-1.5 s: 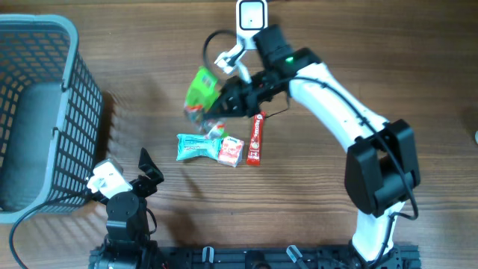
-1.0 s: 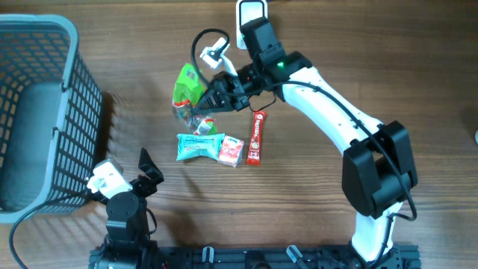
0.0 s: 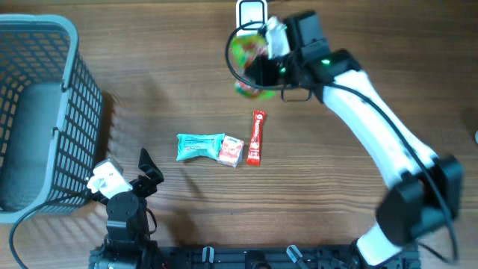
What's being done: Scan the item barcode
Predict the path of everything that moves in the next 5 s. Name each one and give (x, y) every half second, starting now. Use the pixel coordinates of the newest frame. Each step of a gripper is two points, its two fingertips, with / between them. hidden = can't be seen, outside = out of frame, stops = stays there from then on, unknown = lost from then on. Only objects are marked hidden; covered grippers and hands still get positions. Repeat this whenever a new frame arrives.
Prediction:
green candy bag: (251, 66) (263, 39) (275, 12) (435, 51) (459, 99) stops
red stick sachet: (256, 137) (256, 137) (256, 137) (256, 137) (256, 137) (257, 140) (259, 142) (232, 128) (209, 112) (198, 93) (209, 70)
small red and white packet: (231, 151) (231, 151) (231, 151) (231, 151) (231, 151) (231, 151) (231, 151) (217, 158) (208, 162) stops
teal wipes pack: (199, 146) (199, 146) (199, 146) (199, 146) (199, 146) (199, 146) (199, 146) (185, 146) (176, 146) stops
robot's right gripper: (251, 67)/(252, 67) (258, 0)/(259, 0) outside (451, 39)/(452, 40) (459, 68)/outside (257, 78)/(289, 86) (251, 131)/(266, 132) (219, 142)/(219, 142) (209, 111)/(209, 111) (196, 92)/(196, 92) (199, 81)/(199, 81)

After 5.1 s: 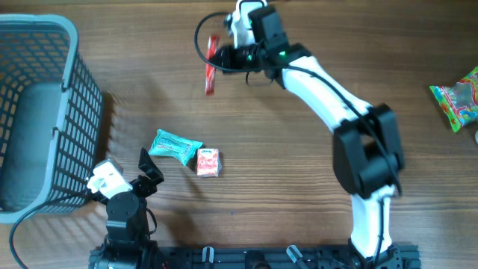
red stick sachet: (211, 65) (287, 84) (363, 103) (439, 122) (431, 121) (423, 120) stops
small red and white packet: (208, 162) (208, 162) (208, 162) (208, 162) (208, 162) (208, 162) (210, 144) (211, 127) (210, 115) (209, 98) (211, 60)
robot's right gripper: (211, 60)/(211, 60) outside outside (450, 105)/(457, 109) (259, 80)/(287, 80) (212, 153)/(221, 130) (205, 168)/(208, 157) (225, 124)/(225, 123) (213, 104)/(212, 102) (213, 103)/(213, 101) (219, 66)/(219, 67)

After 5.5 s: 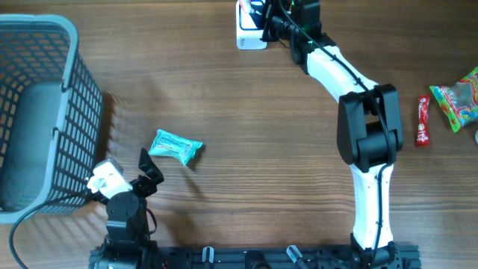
small red and white packet: (247, 6) hidden hidden (415, 93) stops
teal wipes pack: (176, 146) (176, 146) (176, 146) (176, 146) (176, 146) (176, 146) (173, 152) (230, 120) (242, 109) (238, 76) (281, 21)
robot's right gripper: (249, 8)/(249, 10) (258, 33)/(258, 35) (413, 80)/(413, 81) (311, 48)/(335, 66) (189, 144)/(201, 120) (177, 158)/(186, 134) (170, 156)/(175, 143) (228, 118)/(229, 118) (243, 111)/(243, 113) (240, 72)/(241, 73) (302, 9)/(303, 10)

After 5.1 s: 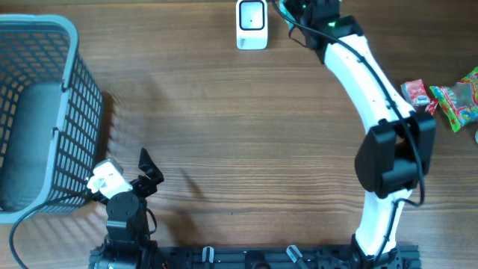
teal wipes pack: (290, 10) (280, 6) hidden (406, 98) (459, 140) (457, 146) stops
robot's right gripper: outside (266, 1)/(267, 2) (302, 23)/(304, 23) (424, 97)/(425, 98) (462, 134)/(473, 147) (390, 11)/(431, 34) (410, 64)/(461, 83) (397, 110)/(446, 112) (360, 130)/(401, 126) (346, 137)/(385, 136) (348, 137)/(390, 136)

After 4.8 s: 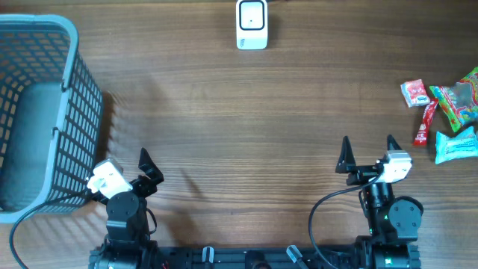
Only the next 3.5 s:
robot's left gripper: (109, 169)/(143, 151) (109, 169)/(143, 151) (111, 162)/(145, 146) (121, 145)/(160, 141) (127, 143)/(167, 142) (130, 142)/(169, 143) stops

